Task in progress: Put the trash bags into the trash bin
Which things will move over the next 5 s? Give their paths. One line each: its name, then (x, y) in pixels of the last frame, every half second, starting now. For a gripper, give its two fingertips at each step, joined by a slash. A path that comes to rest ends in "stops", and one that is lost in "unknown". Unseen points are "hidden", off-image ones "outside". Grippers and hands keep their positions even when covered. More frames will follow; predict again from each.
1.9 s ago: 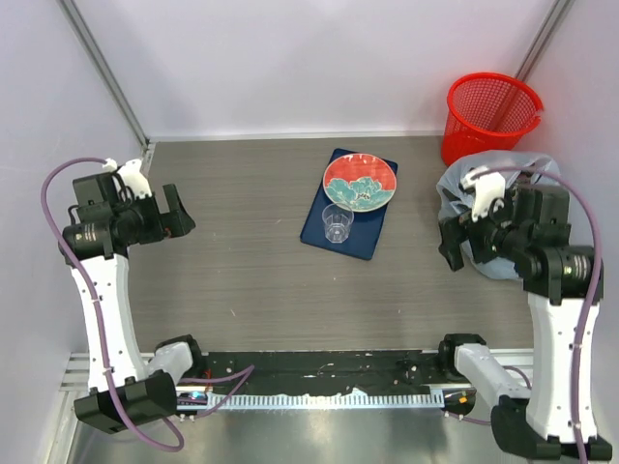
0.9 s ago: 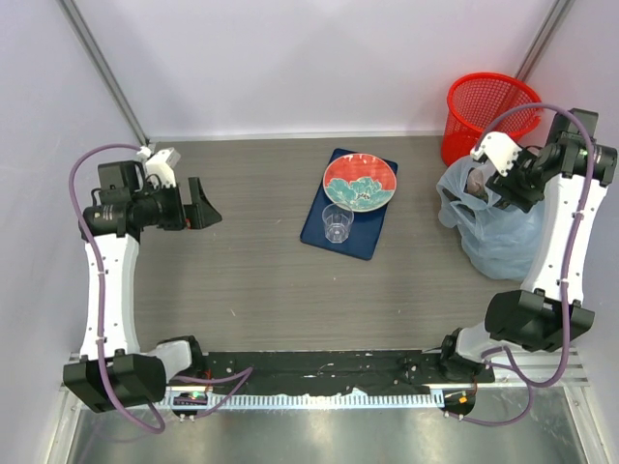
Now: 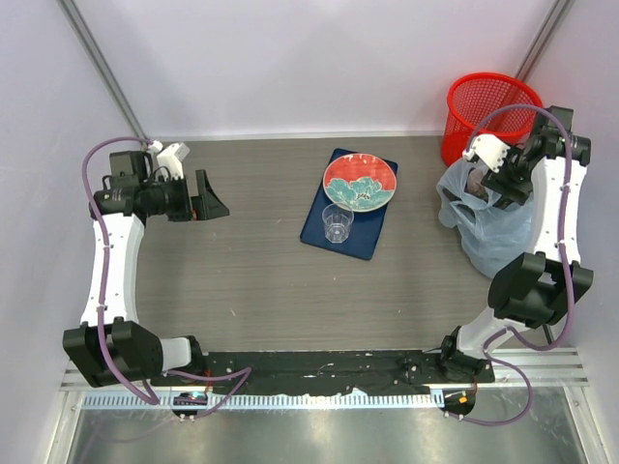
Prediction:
black trash bag: (498, 191) (499, 191) (491, 175) (487, 160) (433, 164) (333, 182) (292, 192) (288, 204) (291, 218) (291, 226) (261, 223)
robot's left gripper: (204, 212)/(229, 210) (206, 212)/(231, 210) (212, 211)/(238, 210) (210, 203)/(236, 201) (208, 201)/(236, 200) (224, 200)/(249, 218) (248, 194)/(270, 226) (230, 176)/(255, 206) (235, 182)/(254, 216) (249, 196)/(256, 216) (249, 236)/(249, 236)
robot's right gripper: (510, 198)/(521, 178) (515, 188)/(515, 188) (534, 161)/(534, 161) (518, 143)/(518, 143) (478, 152)/(478, 152) (367, 175)/(367, 175) (327, 189)/(327, 189) (321, 204)/(321, 204) (322, 213)/(322, 213) (322, 222)/(322, 222) (286, 200)/(287, 194)

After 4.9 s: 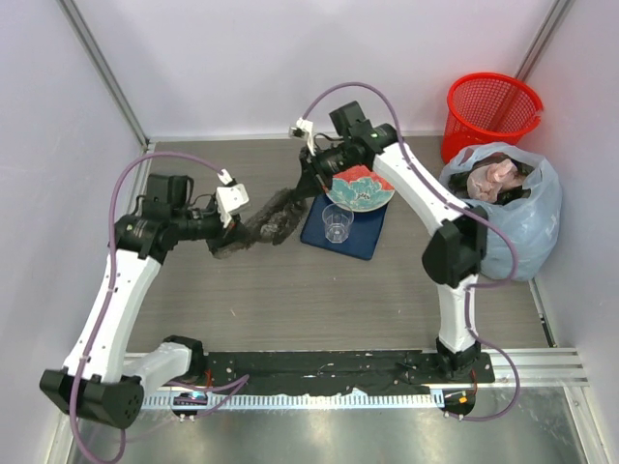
black trash bag: (265, 222) (234, 224) (254, 190) (252, 209) (253, 207) (252, 201) (251, 195) (250, 190) (250, 193) (255, 179) (247, 165)
robot's left gripper: (250, 234)/(250, 234) (231, 186)/(231, 186) (239, 171)/(239, 171) (243, 174)/(243, 174) (240, 168)/(240, 168) (200, 168)/(214, 157) (205, 232)/(217, 215) (231, 215)/(242, 198) (231, 205)/(237, 189) (201, 213)/(201, 213) (189, 103)/(189, 103)
robot's right gripper: (292, 200)/(293, 199) (300, 191)/(308, 178) (284, 204)/(292, 180) (278, 189)/(291, 165) (278, 193)/(278, 193) (272, 186)/(272, 186) (270, 182)/(270, 182) (266, 183)/(266, 183) (265, 186)/(265, 186) (284, 150)/(284, 150) (267, 117)/(267, 117)

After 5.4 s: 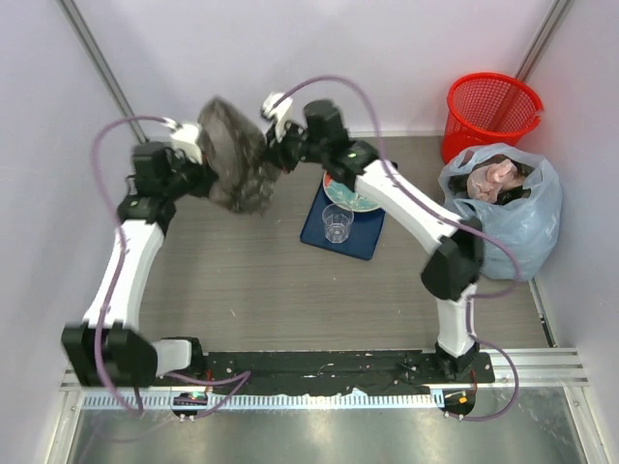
black trash bag: (235, 158) (248, 197) (251, 210) (248, 165) (240, 145) (240, 179) (239, 145) (242, 190) (249, 197) (236, 192) (238, 198)
robot's left gripper: (218, 176)/(218, 176) (213, 108)/(213, 108) (239, 217)/(239, 217) (206, 129)/(206, 129) (235, 223)/(235, 224) (195, 113)/(195, 113) (228, 159)/(228, 159) (242, 183)/(243, 183) (243, 179)/(243, 179) (239, 180)/(249, 182) (236, 186)/(247, 188)
robot's right gripper: (263, 158)/(263, 158) (263, 113)/(263, 113) (263, 183)/(263, 183) (263, 129)/(263, 129) (260, 179)/(260, 179) (265, 106)/(265, 106) (253, 157)/(253, 157) (241, 162)/(241, 162) (241, 168)/(241, 168) (234, 175)/(234, 175) (224, 181)/(224, 181)

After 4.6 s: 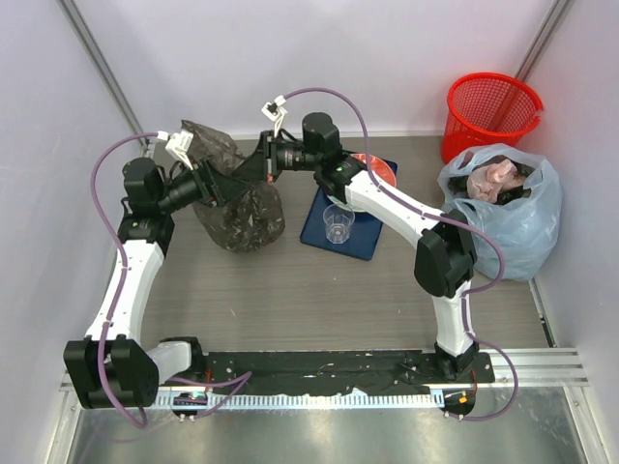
black trash bag: (233, 192) (239, 199) (233, 197) (228, 195) (227, 196) (226, 198) (225, 198) (225, 198) (221, 197) (217, 189) (211, 176)
red mesh trash bin: (489, 118) (489, 118) (489, 118) (489, 118) (489, 118) (489, 118) (491, 117) (478, 118) (411, 84) (357, 135) (331, 228)
robot's left gripper: (238, 180)/(250, 183) (237, 188)/(241, 188) (230, 187)/(230, 187) (225, 181)/(225, 181) (225, 181)/(225, 181) (223, 182)/(223, 182) (223, 183)/(223, 183) (223, 183)/(223, 183) (219, 182)/(219, 182) (215, 170)/(215, 170) (212, 162)/(212, 162)
robot's right gripper: (232, 176)/(232, 176) (224, 181)/(224, 181) (236, 174)/(243, 171) (346, 122)/(373, 112) (432, 118)/(462, 98) (445, 129)/(469, 113) (455, 129)/(468, 121) (453, 124)/(456, 122) (409, 92)/(412, 90) (371, 141)/(373, 137) (352, 241)/(352, 236)

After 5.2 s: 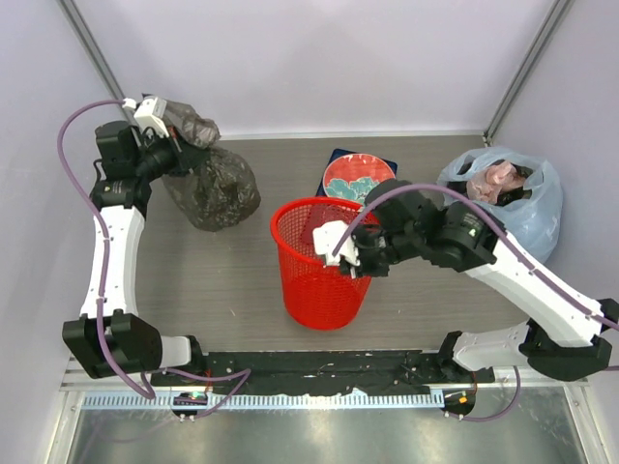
black trash bag: (208, 172) (204, 161) (201, 151) (222, 144) (288, 164) (292, 192) (300, 216) (313, 230) (317, 232) (319, 233) (322, 234)
robot's left gripper: (207, 153)/(207, 153) (206, 154)/(206, 154) (204, 155)/(204, 155) (216, 126)/(216, 126) (274, 149)/(274, 149) (284, 177)/(284, 177) (294, 204)/(294, 204) (314, 227)/(314, 227) (323, 233)/(324, 235) (315, 233)/(321, 243) (296, 212)/(305, 224)
robot's right gripper: (342, 269)/(341, 264) (331, 280)/(330, 275) (328, 294)/(322, 270) (315, 266)/(320, 228) (363, 197)/(387, 172) (351, 221)/(362, 206) (338, 243)/(342, 236) (357, 235)/(372, 213) (333, 239)/(348, 222) (338, 223)/(338, 223) (359, 239)/(359, 239)

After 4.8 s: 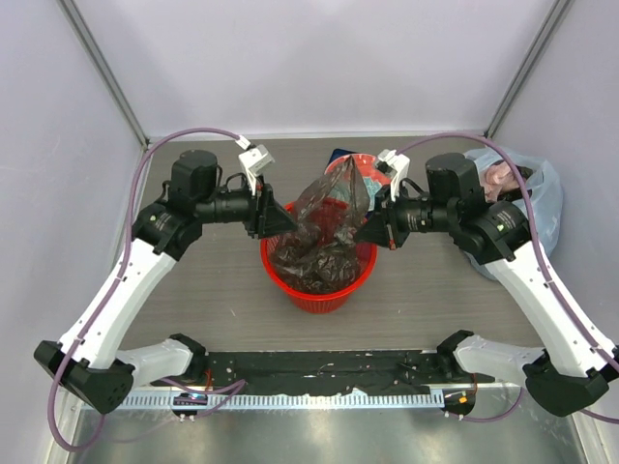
robot's left gripper: (295, 220)/(299, 226) (305, 205)/(317, 220) (307, 224)/(307, 224) (278, 187)/(278, 187) (275, 194)/(275, 194) (273, 216)/(273, 216) (227, 181)/(247, 187) (283, 207)/(281, 242) (306, 234)/(301, 259) (302, 271)/(302, 272) (296, 316)/(296, 316)
robot's right gripper: (355, 235)/(355, 235) (365, 239)/(365, 239) (368, 246)/(368, 246) (382, 206)/(382, 206) (381, 212)/(381, 212) (385, 230)/(385, 230) (390, 229)/(401, 221) (391, 224)/(404, 220) (385, 228)/(396, 230) (391, 227)/(391, 227) (386, 234)/(395, 237)

